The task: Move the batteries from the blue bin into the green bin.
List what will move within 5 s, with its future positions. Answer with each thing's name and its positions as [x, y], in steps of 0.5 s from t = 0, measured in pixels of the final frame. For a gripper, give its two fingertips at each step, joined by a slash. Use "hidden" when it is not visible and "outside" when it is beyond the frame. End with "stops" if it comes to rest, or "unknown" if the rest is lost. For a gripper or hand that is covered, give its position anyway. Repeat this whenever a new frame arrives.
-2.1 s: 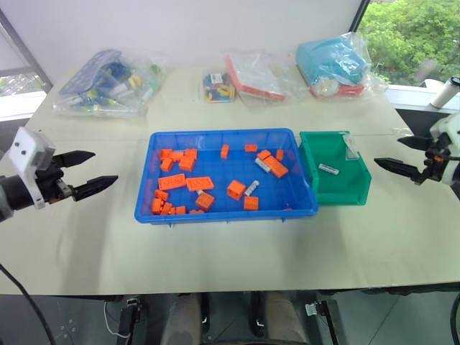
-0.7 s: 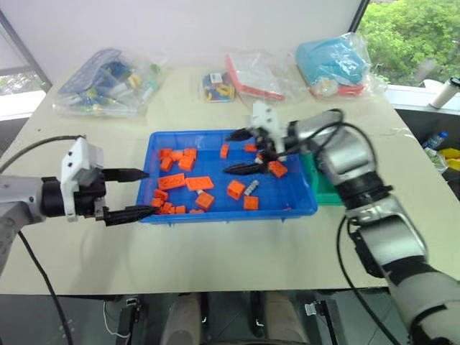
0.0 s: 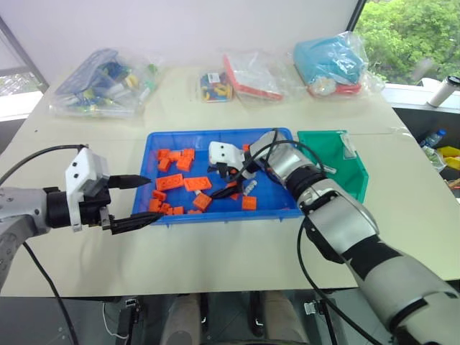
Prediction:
white battery: [198, 193] [191, 183] [183, 186] [181, 187] [181, 187] [181, 187] [195, 177] [266, 151] [331, 149] hidden hidden
white battery: hidden hidden hidden hidden hidden hidden hidden hidden [258, 165] [255, 166] [250, 171]
flat orange brick: [198, 183] [195, 178] [192, 172] [188, 175] stops
long orange brick: [170, 183] [170, 183] [165, 185] stops
orange cube brick: [233, 190] [226, 190] [221, 189] [218, 189] [220, 189] [224, 190] [228, 188] [240, 181] [241, 178] stops
left gripper: [152, 180]/[165, 213] [152, 172]/[165, 206] [153, 168]/[166, 200] [146, 170]/[160, 202] [139, 174]/[153, 205] [141, 170]/[155, 201] [155, 170]/[167, 201] [174, 171]/[187, 200] [174, 162]/[187, 191] stops
right gripper: [208, 170]/[210, 196] [199, 173]/[198, 184] [193, 158]/[191, 167] [182, 155]/[176, 171] [179, 167]/[172, 191] [175, 175]/[170, 196] [193, 174]/[190, 180] [266, 151]/[261, 155] [325, 144]/[314, 155] [303, 146]/[288, 168] [266, 166]/[265, 192]

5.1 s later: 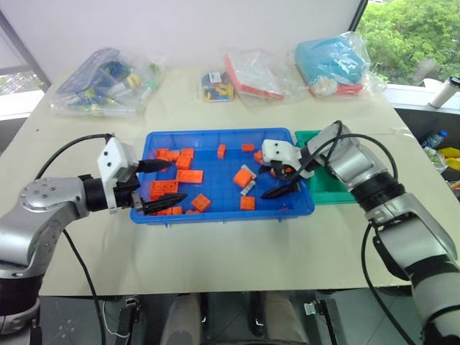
white battery: [248, 188] [248, 188] [248, 188] [247, 188] [247, 188] [247, 187] [247, 186] [247, 187] [276, 163] [321, 141] [321, 165]
orange cube brick: [242, 178] [242, 178] [241, 179] [237, 178] [233, 176] stops
left gripper: [172, 164]/[188, 195] [171, 162]/[187, 194] [170, 162]/[186, 194] [168, 160]/[183, 192] [166, 157]/[182, 190] [165, 155]/[181, 188] [165, 154]/[181, 187] [165, 155]/[180, 188] [169, 159]/[182, 193] [175, 159]/[186, 192] [179, 155]/[189, 189]
right gripper: [258, 170]/[261, 197] [252, 171]/[257, 197] [251, 171]/[258, 198] [248, 175]/[259, 202] [240, 175]/[250, 200] [239, 176]/[249, 200] [238, 178]/[248, 200] [240, 180]/[248, 196] [274, 159]/[274, 166] [327, 125]/[318, 136] [305, 138]/[292, 155]

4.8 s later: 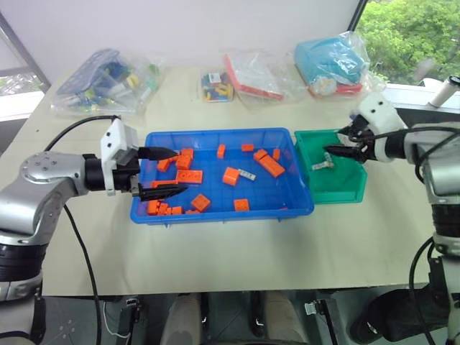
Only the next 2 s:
white battery: [247, 175] [248, 175] [248, 175] [255, 167] [307, 175]
right gripper: [337, 132]/[323, 147] [256, 147]/[247, 166] [250, 168]/[242, 185] [255, 165]/[251, 170] [316, 150]/[304, 161]

